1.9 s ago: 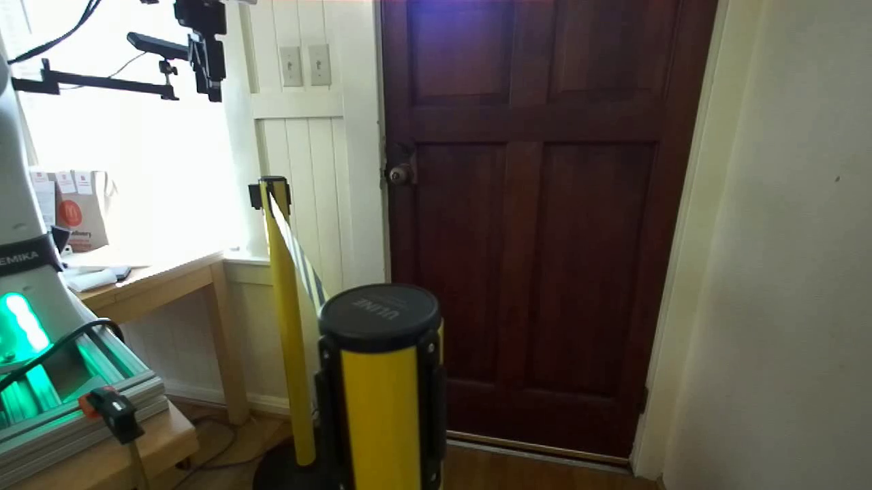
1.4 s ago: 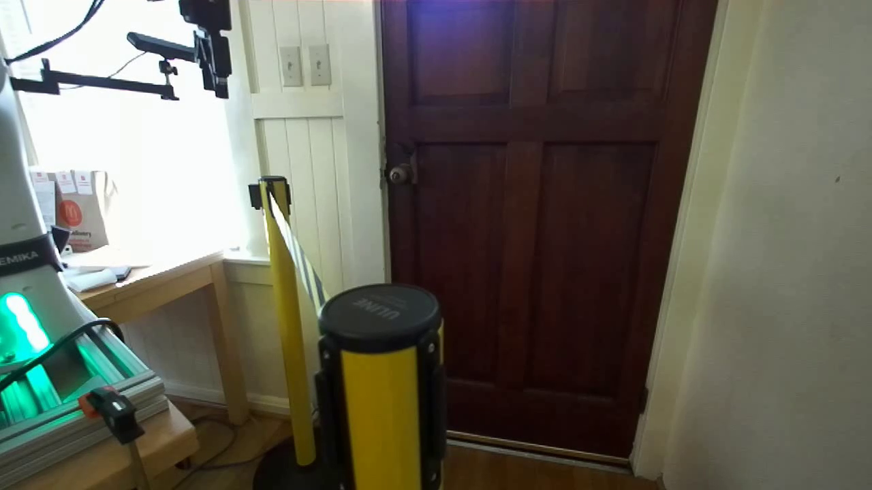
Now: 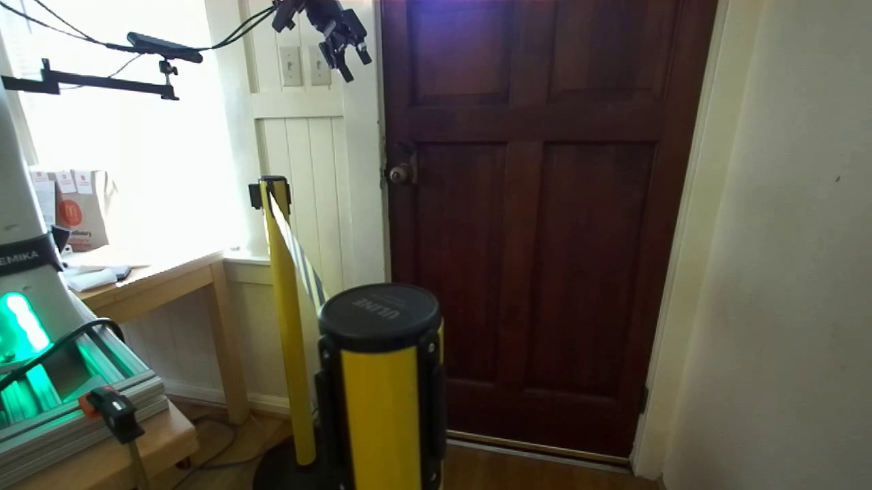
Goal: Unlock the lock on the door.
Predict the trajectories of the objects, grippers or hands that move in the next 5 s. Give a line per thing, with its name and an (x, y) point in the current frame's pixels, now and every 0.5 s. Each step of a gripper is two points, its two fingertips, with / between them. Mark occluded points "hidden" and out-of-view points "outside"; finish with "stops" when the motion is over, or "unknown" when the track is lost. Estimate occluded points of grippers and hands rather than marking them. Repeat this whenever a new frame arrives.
gripper: (369, 64)/(353, 81) (383, 110)/(369, 121) (387, 128)/(384, 131) (387, 132)/(386, 132) (390, 153)/(389, 153) (392, 153)/(392, 153) (392, 152)/(392, 152) (395, 146)/(395, 146) stops

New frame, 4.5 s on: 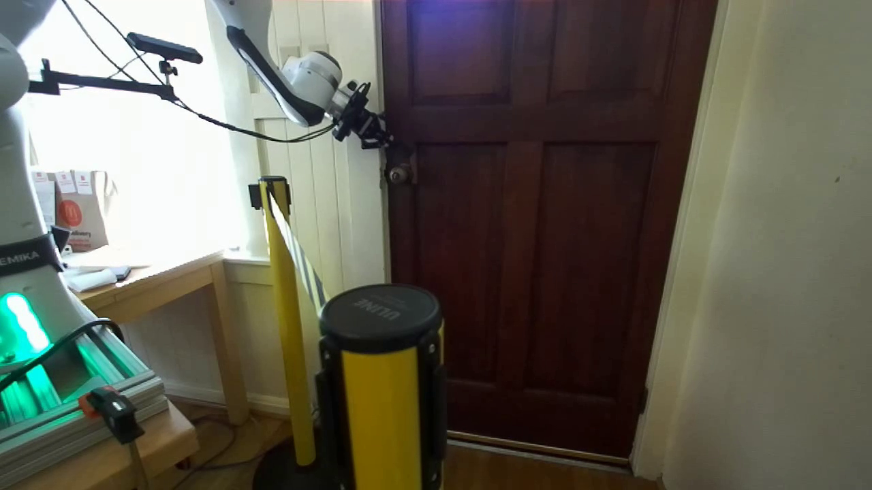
gripper: (396, 147)/(396, 147) (397, 146)/(397, 147) (397, 146)/(397, 146) (397, 145)/(397, 145) (398, 145)/(397, 145) (425, 117)/(425, 117) (418, 126)/(418, 126) (384, 143)/(383, 143) (385, 129)/(384, 129) (391, 127)/(391, 127) (396, 131)/(396, 131)

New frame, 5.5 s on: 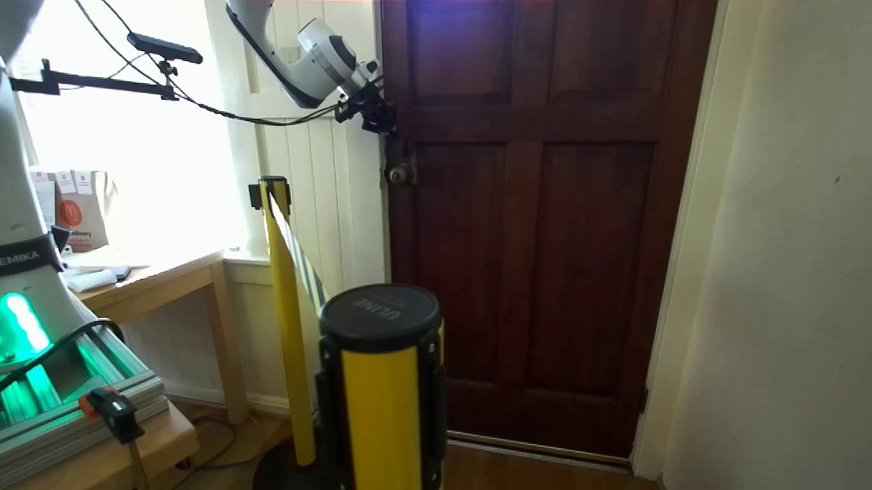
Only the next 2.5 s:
gripper: (397, 138)/(397, 138) (402, 141)/(402, 141) (405, 142)/(405, 142) (407, 143)/(407, 143) (397, 146)/(397, 146) (356, 171)/(352, 172)

